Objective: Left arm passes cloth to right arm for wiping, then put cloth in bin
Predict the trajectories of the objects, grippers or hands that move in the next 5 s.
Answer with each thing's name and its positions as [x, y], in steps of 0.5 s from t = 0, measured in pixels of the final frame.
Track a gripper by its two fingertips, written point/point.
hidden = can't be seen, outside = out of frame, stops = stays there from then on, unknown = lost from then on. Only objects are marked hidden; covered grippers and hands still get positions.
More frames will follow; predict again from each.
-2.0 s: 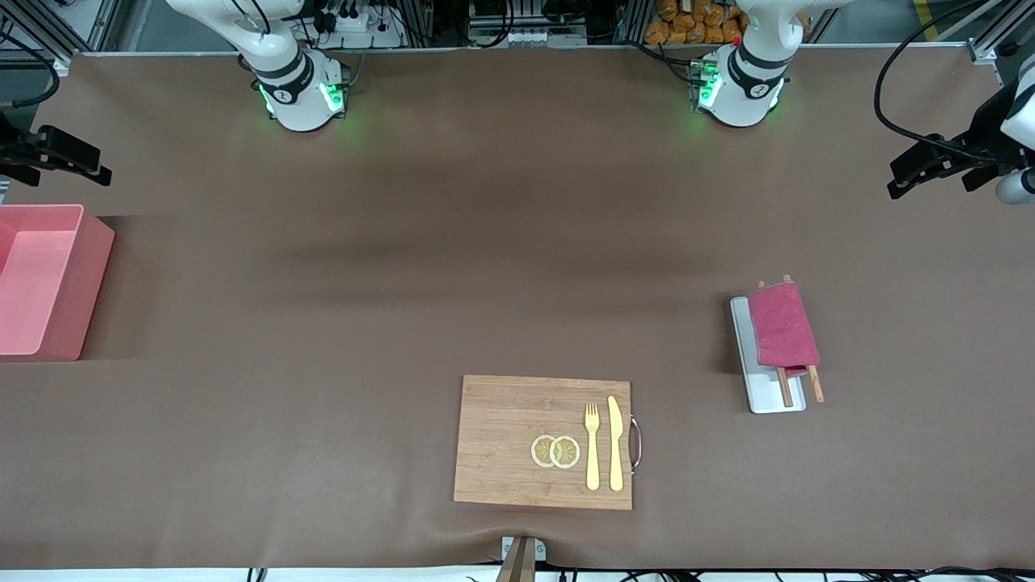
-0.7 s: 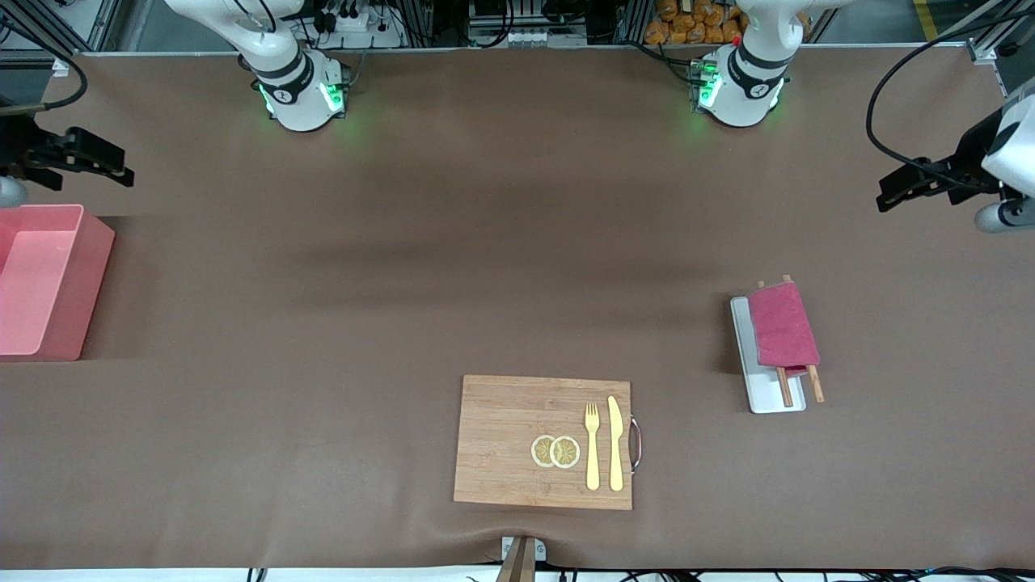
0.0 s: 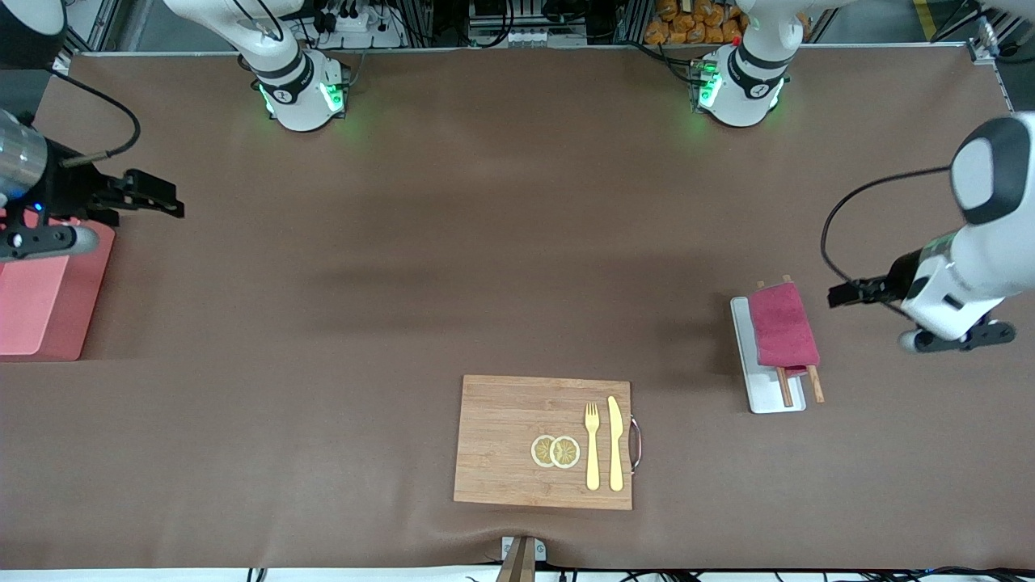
pink cloth: [783, 327] [783, 327] [783, 327] [785, 327] [787, 331] [721, 316] [611, 287] [505, 260] [460, 266] [429, 277] [414, 278]
robot's left gripper: [834, 302]/[888, 295] [801, 331]/[847, 325] [797, 333]/[822, 331] [801, 334]/[811, 333] [805, 336]/[806, 336] [742, 317]/[744, 317] [605, 271]/[606, 270] [503, 246]/[504, 245] [455, 259]/[456, 257] [428, 270]/[429, 269] [412, 271]/[412, 269]
robot's right gripper: [119, 219]/[180, 211] [195, 270]/[249, 258] [227, 286]/[277, 273] [248, 293]/[294, 281] [254, 295]/[299, 283] [265, 297]/[309, 284] [303, 298]/[345, 284] [345, 308]/[386, 280] [364, 307]/[399, 285] [369, 308]/[400, 313] [401, 314]/[431, 323]

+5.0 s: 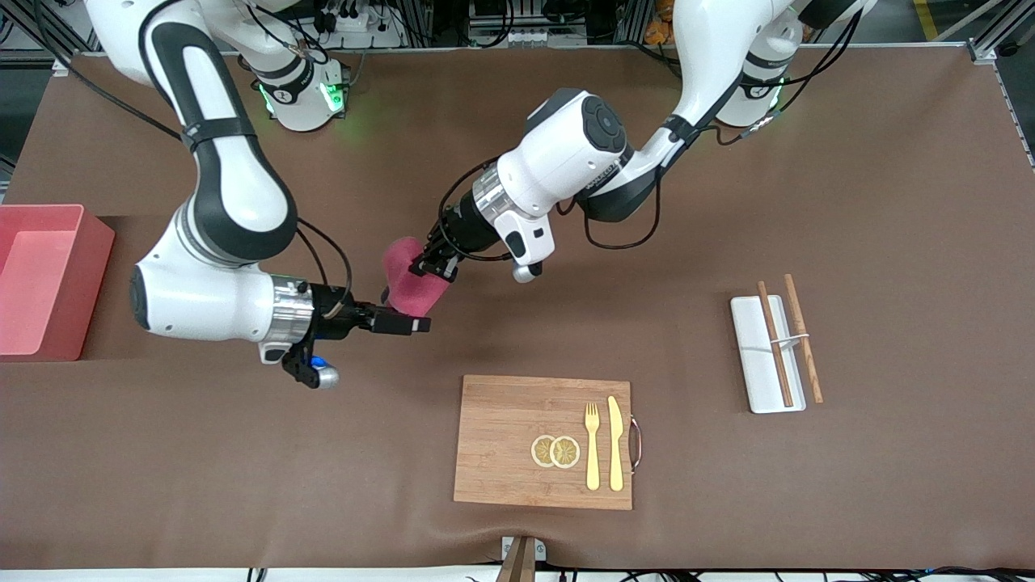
pink cloth: [414, 278] [411, 272] [408, 267] [398, 285] [389, 304] [345, 321] [270, 332] [153, 315] [91, 287] [146, 312] [176, 316]
robot's left gripper: [413, 271]/[413, 269] [409, 272]/[409, 270] [408, 272]/[409, 271] [409, 275]/[409, 273] [439, 283]/[447, 248] [602, 269]/[627, 221] [793, 250]/[839, 219] [882, 247]/[940, 229] [900, 225]/[963, 212] [896, 225]/[960, 212] [889, 224]/[953, 212]
robot's right gripper: [398, 315]/[429, 324] [412, 303]/[444, 311] [423, 287]/[443, 291] [425, 296]/[426, 296] [387, 311]/[388, 311] [348, 318]/[349, 318] [229, 339]/[231, 339] [107, 315]/[108, 315] [36, 285]/[37, 285] [111, 315]/[112, 315] [231, 344]/[232, 344]

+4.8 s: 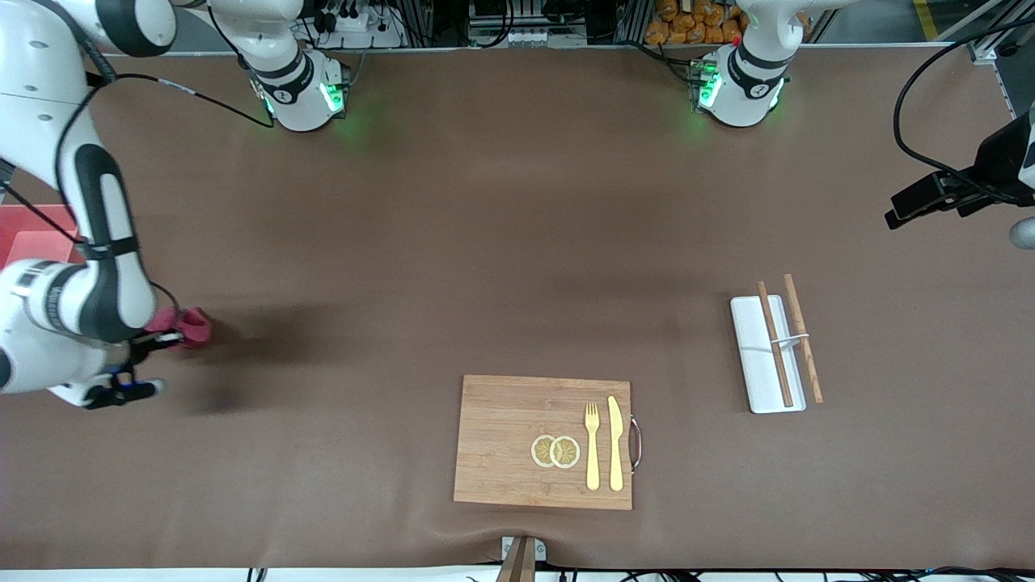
pink cloth: [179, 327] [171, 300] [162, 274] [153, 247] [109, 264] [66, 281] [29, 295] [29, 299] stops
robot's right gripper: [180, 338]/[181, 337] [322, 342]/[323, 342] [300, 294]/[301, 294] [114, 245]/[115, 245] outside outside outside outside/[55, 294] [21, 251]/[91, 250] [70, 180]/[137, 180] [64, 178]/[128, 181]

